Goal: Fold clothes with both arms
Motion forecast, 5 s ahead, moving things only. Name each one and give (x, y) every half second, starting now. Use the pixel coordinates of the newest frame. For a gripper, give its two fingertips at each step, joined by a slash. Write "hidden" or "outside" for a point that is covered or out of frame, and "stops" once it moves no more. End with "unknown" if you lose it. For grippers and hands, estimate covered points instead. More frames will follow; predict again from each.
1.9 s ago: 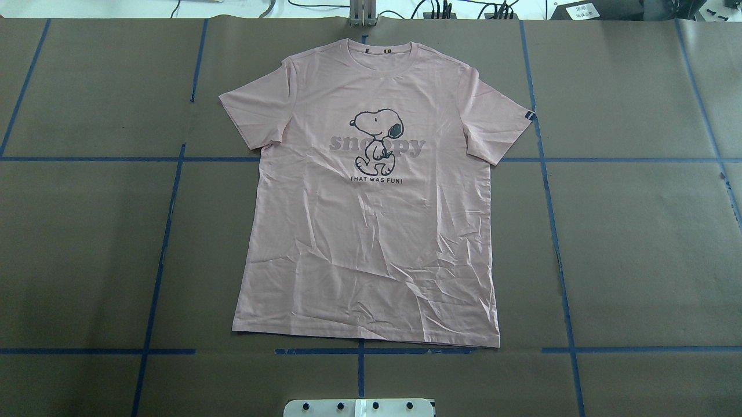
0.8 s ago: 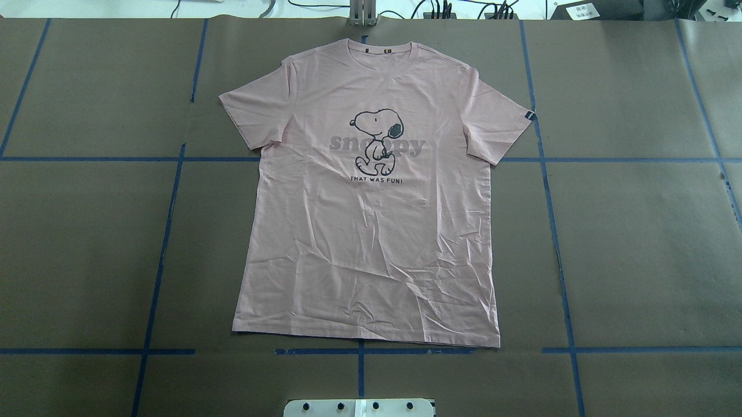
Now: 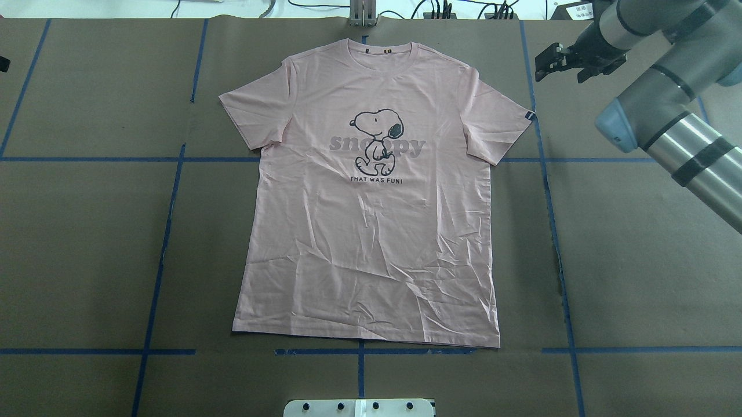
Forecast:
robot's left gripper: outside/(2, 67) outside/(36, 62) (1, 48)/(41, 55) (2, 48)/(42, 54) (2, 48)/(42, 55) (2, 49)/(41, 55) (2, 49)/(41, 55) (3, 49)/(42, 55) (24, 53)/(64, 56) (132, 78)/(173, 76) (195, 89)/(232, 87)
robot's right gripper: (538, 78)/(578, 79) (517, 100)/(553, 98) (513, 114)/(549, 111) (515, 118)/(544, 115) (522, 114)/(523, 114) (482, 95)/(483, 95) (436, 88)/(436, 88) (427, 86)/(431, 86) (413, 78)/(426, 79) (404, 79)/(443, 84) (429, 90)/(470, 96)

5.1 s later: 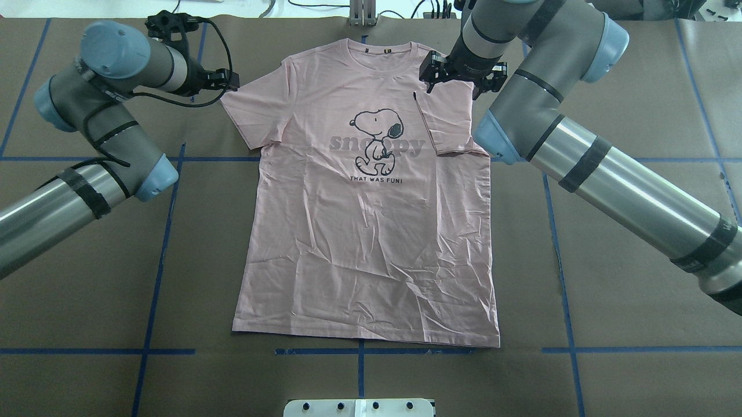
robot's left gripper: (200, 90)/(236, 88) (209, 92)/(242, 91) (206, 95)/(238, 94) (212, 98)/(237, 98) (229, 95)/(231, 95) (270, 75)/(271, 75) (317, 85)/(317, 85) (334, 97)/(334, 97) (329, 98)/(352, 90) (312, 125)/(351, 112) (247, 163)/(290, 155)
robot's right gripper: (430, 90)/(472, 97) (440, 91)/(481, 98) (442, 92)/(484, 98) (444, 93)/(485, 100) (444, 94)/(485, 100) (447, 96)/(488, 103) (458, 105)/(499, 111) (462, 107)/(503, 113) (461, 109)/(503, 115) (470, 148)/(512, 156) (475, 236)/(519, 246)

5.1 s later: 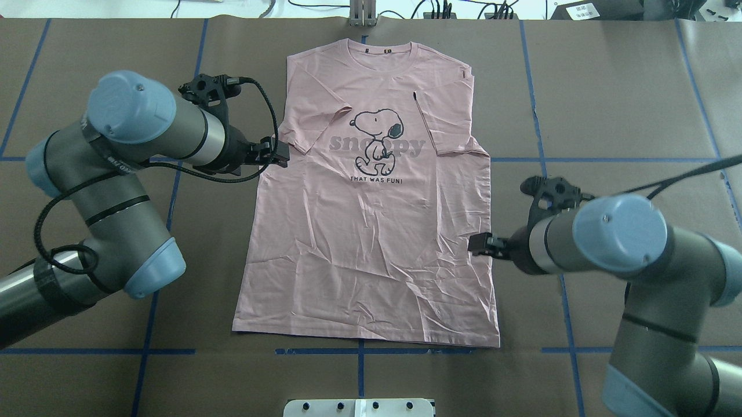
robot's left gripper: (243, 168)/(285, 160) (233, 184)/(276, 178) (237, 183)/(280, 177) (239, 182)/(282, 176) (239, 182)/(282, 175) (241, 181)/(284, 175) (239, 182)/(282, 176) (241, 184)/(284, 177) (242, 195)/(285, 187) (245, 271)/(290, 256) (217, 324)/(262, 306)
robot's right gripper: (475, 249)/(520, 260) (475, 322)/(520, 332) (480, 332)/(525, 341) (475, 337)/(520, 346) (471, 340)/(514, 349) (477, 341)/(519, 349) (481, 341)/(508, 347) (492, 342)/(493, 342) (492, 333)/(493, 333) (495, 322)/(496, 322) (489, 320)/(490, 320)

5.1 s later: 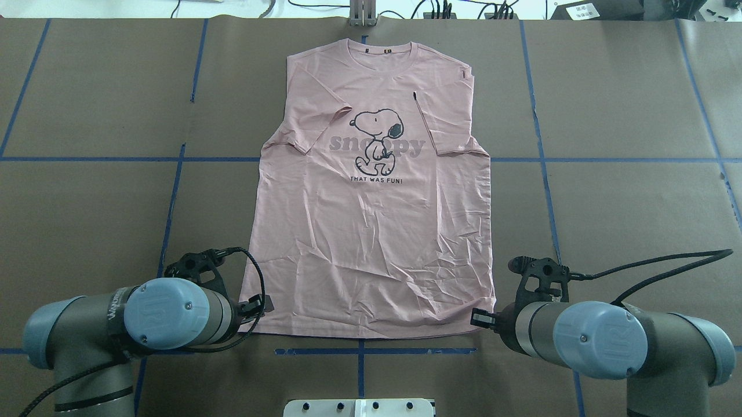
pink Snoopy T-shirt: (371, 197) (371, 197) (371, 197) (370, 197) (369, 198) (369, 198) (369, 198) (368, 198) (368, 198) (369, 200) (371, 215)
robot's left gripper: (216, 328)/(261, 309) (216, 343)/(260, 324) (217, 345)/(259, 327) (227, 341)/(251, 331) (238, 332)/(242, 331) (220, 328)/(254, 312) (211, 325)/(255, 306) (216, 327)/(250, 312) (231, 323)/(239, 320) (240, 321)/(241, 320) (240, 328)/(241, 328)
robot's right gripper: (488, 320)/(489, 321) (486, 321)/(487, 321) (487, 319)/(488, 319) (489, 319)/(490, 319) (490, 319)/(491, 319) (491, 319)/(492, 319) (491, 319)/(492, 319) (491, 319)/(492, 319) (491, 319)/(492, 319) (493, 316)/(493, 317) (503, 338)/(504, 338)

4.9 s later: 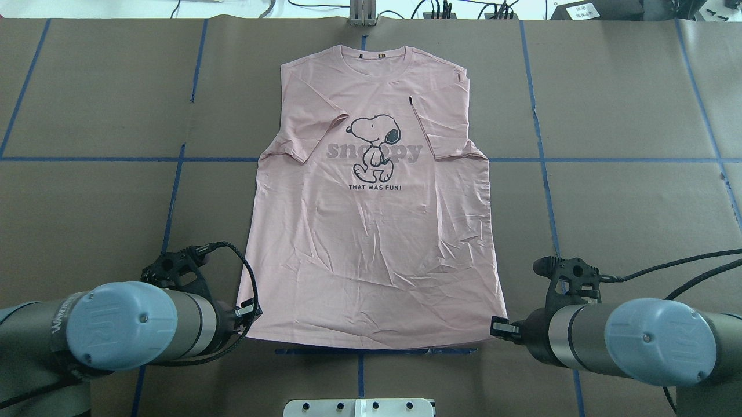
pink Snoopy T-shirt: (372, 207) (367, 258) (364, 265) (364, 215) (361, 194) (356, 179) stops
robot's left gripper: (241, 325)/(242, 324) (222, 377)/(223, 377) (215, 378)/(216, 378) (217, 263)/(219, 263) (236, 155)/(237, 155) (224, 120)/(225, 120) (236, 114)/(236, 114) (244, 112)/(245, 112) (236, 119)/(257, 112) (226, 122)/(265, 109) (228, 122)/(267, 108)
robot's right gripper: (502, 332)/(503, 332) (515, 396)/(516, 396) (522, 371)/(523, 371) (516, 245)/(517, 245) (481, 153)/(482, 152) (477, 110)/(478, 110) (469, 93)/(470, 93) (460, 95)/(460, 95) (457, 112)/(476, 109) (436, 136)/(474, 137) (434, 175)/(474, 183)

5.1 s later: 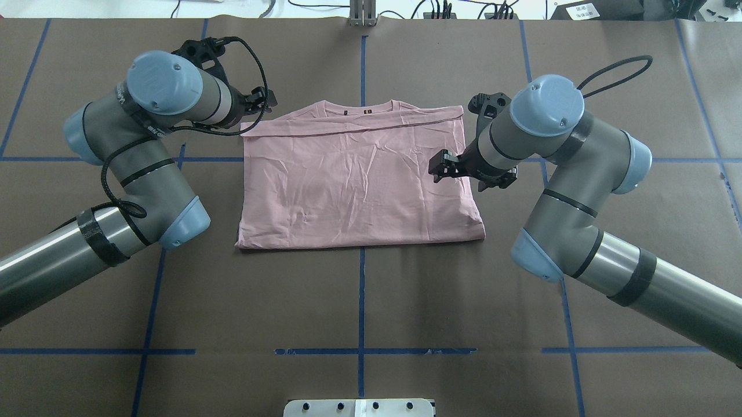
pink Snoopy T-shirt: (359, 177) (359, 177) (359, 177) (361, 179) (365, 185) (370, 191) (383, 207) (419, 254) (442, 287) stops
robot's left gripper: (229, 124)/(268, 109) (240, 140)/(277, 124) (241, 143)/(278, 128) (241, 143)/(278, 128) (241, 143)/(278, 128) (242, 145)/(280, 130) (243, 145)/(280, 130) (246, 143)/(284, 128) (255, 159)/(294, 143) (282, 253)/(323, 231) (293, 317)/(332, 293)
robot's right gripper: (438, 180)/(478, 188) (451, 214)/(492, 222) (448, 225)/(486, 231) (452, 223)/(490, 230) (468, 228)/(486, 231) (484, 236)/(485, 236) (497, 288)/(497, 288) (541, 370)/(541, 370) (550, 410)/(571, 410) (493, 348)/(549, 357) (463, 296)/(517, 307)

